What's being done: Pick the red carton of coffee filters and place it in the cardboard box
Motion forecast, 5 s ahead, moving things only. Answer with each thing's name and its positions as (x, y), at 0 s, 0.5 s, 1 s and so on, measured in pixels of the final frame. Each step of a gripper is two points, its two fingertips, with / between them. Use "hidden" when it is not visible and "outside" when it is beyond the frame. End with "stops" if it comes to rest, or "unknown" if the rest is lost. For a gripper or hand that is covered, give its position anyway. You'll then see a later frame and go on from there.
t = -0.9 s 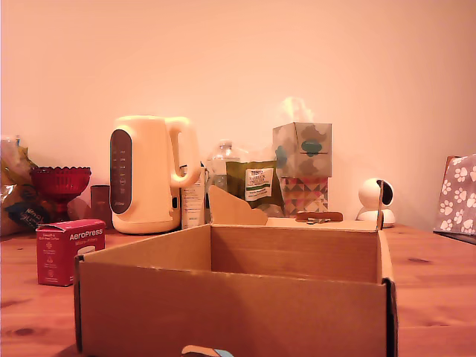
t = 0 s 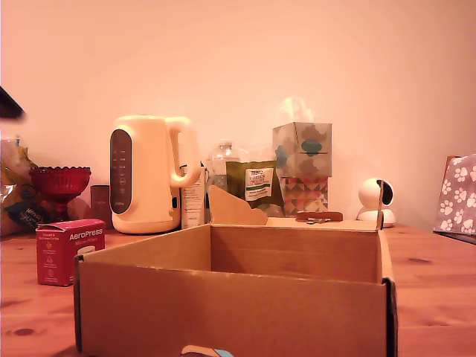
red AeroPress coffee filter carton: (71, 252) (71, 252) (71, 252) (71, 252) (67, 242) (72, 190) (158, 135) (223, 159) (255, 219) (262, 243) (264, 259)
black robot gripper: (23, 115)/(16, 118) (49, 165)/(38, 166) (78, 194)/(60, 195) (87, 241)/(65, 233) (89, 239)/(71, 231) (89, 188)/(72, 184) (172, 130)/(155, 130) (239, 155)/(219, 153) (275, 216)/(254, 210) (246, 200)/(225, 194) (202, 163)/(181, 158)

